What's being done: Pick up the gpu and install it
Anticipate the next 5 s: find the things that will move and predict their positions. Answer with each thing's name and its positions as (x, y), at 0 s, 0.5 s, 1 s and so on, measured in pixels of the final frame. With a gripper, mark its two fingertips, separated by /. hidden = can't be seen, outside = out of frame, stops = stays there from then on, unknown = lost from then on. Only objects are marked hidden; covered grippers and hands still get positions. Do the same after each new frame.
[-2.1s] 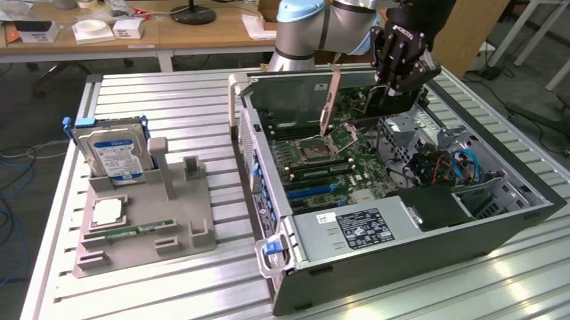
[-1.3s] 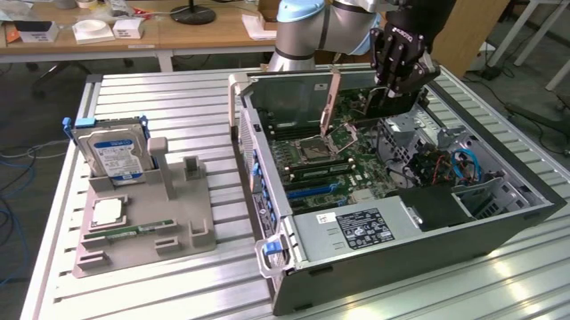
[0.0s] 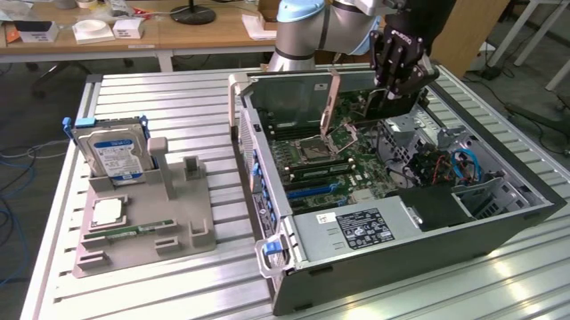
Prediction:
black graphics card with metal bracket: (370, 103) (370, 104) (369, 105) (369, 106) (369, 107) (368, 108) (368, 109) (367, 110) stops
black two-finger gripper: (389, 100)/(376, 88) (389, 101)/(376, 89) (388, 102)/(376, 90) (388, 103)/(375, 91) (387, 103)/(375, 92) (387, 105)/(374, 93) (386, 106)/(374, 95) (386, 108)/(374, 96) stops

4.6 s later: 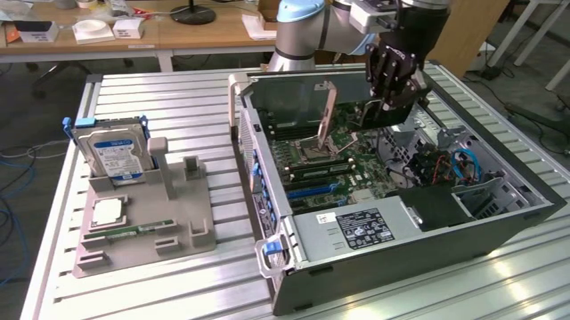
black graphics card with metal bracket: (366, 113) (365, 115) (365, 116) (364, 117) (364, 118) (364, 119) (363, 120) (363, 121) stops
black two-finger gripper: (385, 110)/(373, 99) (384, 112)/(372, 100) (383, 113)/(372, 102) (383, 114)/(371, 103) (382, 115)/(371, 104) (382, 116)/(371, 105) (381, 117)/(370, 106) (381, 119)/(370, 107) stops

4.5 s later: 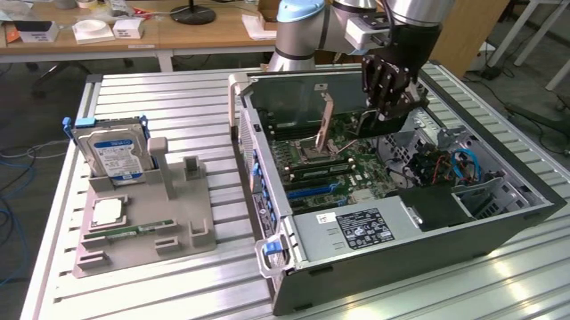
black graphics card with metal bracket: (362, 124) (361, 125) (360, 126) (359, 126) (359, 127) (358, 128) (357, 128) (356, 129) (354, 131) stops
black two-finger gripper: (379, 121)/(369, 109) (379, 122)/(368, 110) (379, 124)/(368, 111) (378, 125)/(367, 112) (377, 125)/(367, 113) (376, 126)/(366, 114) (375, 127)/(365, 115) (373, 128)/(364, 116) (372, 129)/(362, 117) stops

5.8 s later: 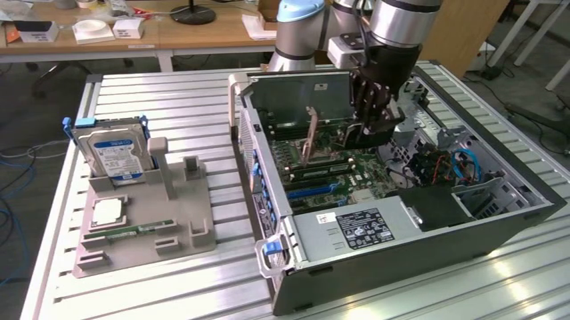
black graphics card with metal bracket: (348, 137) (347, 138) (347, 140) (346, 141) (344, 142) (342, 144) (340, 145) (338, 146) (336, 147) (334, 149) (331, 150)
black two-finger gripper: (365, 135)/(356, 124) (364, 137)/(355, 125) (363, 138)/(355, 126) (362, 140)/(354, 128) (361, 142)/(352, 129) (359, 143)/(350, 130) (356, 144)/(348, 132) (354, 145)/(346, 133) (351, 146)/(344, 134) (349, 148)/(341, 135) (346, 149)/(339, 136)

